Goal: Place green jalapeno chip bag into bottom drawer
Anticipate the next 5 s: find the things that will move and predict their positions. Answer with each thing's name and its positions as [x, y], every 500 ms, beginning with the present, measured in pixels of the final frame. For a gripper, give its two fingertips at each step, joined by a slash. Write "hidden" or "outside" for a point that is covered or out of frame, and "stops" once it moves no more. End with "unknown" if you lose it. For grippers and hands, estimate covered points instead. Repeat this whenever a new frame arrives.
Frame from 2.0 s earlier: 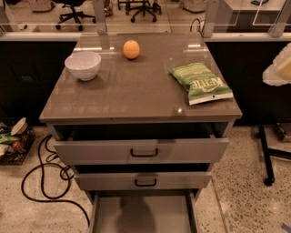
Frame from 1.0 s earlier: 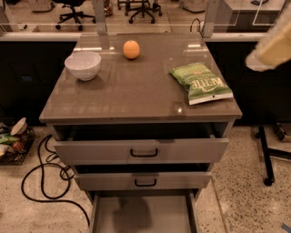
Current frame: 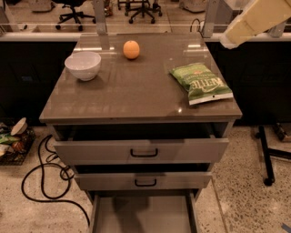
green jalapeno chip bag: [201, 83] [201, 83] [201, 83] [201, 83] [201, 83] [201, 83] [201, 83] [201, 83] [201, 83] [201, 78] [199, 75]
robot gripper: [226, 46]/[222, 40] [221, 42]/[217, 36] [207, 34]/[204, 28] [204, 40]/[203, 32] [202, 54]/[203, 45] [195, 63]/[200, 53] [188, 71]/[197, 60] [186, 80]/[201, 66] [186, 90]/[206, 71] [189, 85]/[204, 71] [191, 84]/[203, 73]

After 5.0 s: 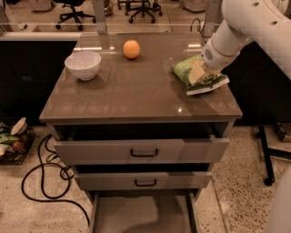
green jalapeno chip bag: [199, 75] [198, 74] [198, 74] [202, 75] [212, 76] [229, 83] [242, 99] [249, 133] [249, 151] [245, 164] [241, 184]
robot gripper: [191, 84]/[203, 73] [194, 82]/[200, 75] [195, 83]/[200, 76] [199, 82]/[204, 76] [213, 82]/[216, 75] [233, 90]/[235, 82] [251, 109]/[252, 101] [262, 144]/[263, 136] [262, 162]/[263, 153] [257, 174]/[258, 166] [252, 194]/[253, 186]

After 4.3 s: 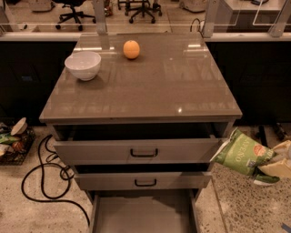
green jalapeno chip bag: [246, 157] [242, 177] [238, 197] [232, 213] [221, 218] [208, 219] [191, 227] [177, 231] [171, 231] [166, 230] [161, 231]
robot gripper: [259, 167]/[260, 159] [253, 187]/[255, 179] [248, 207]/[249, 199] [241, 222]/[242, 214] [231, 227]/[232, 219] [216, 227]/[217, 220] [198, 231]/[199, 227] [183, 231]/[185, 231] [176, 231]/[178, 231] [171, 231]/[172, 230] [165, 231]/[166, 230]

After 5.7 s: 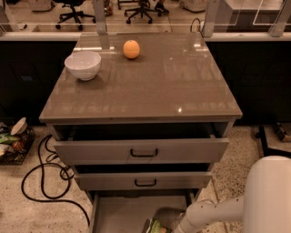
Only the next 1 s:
robot gripper: [164, 231]/[167, 229] [163, 231]/[170, 225] [162, 231]/[173, 220]

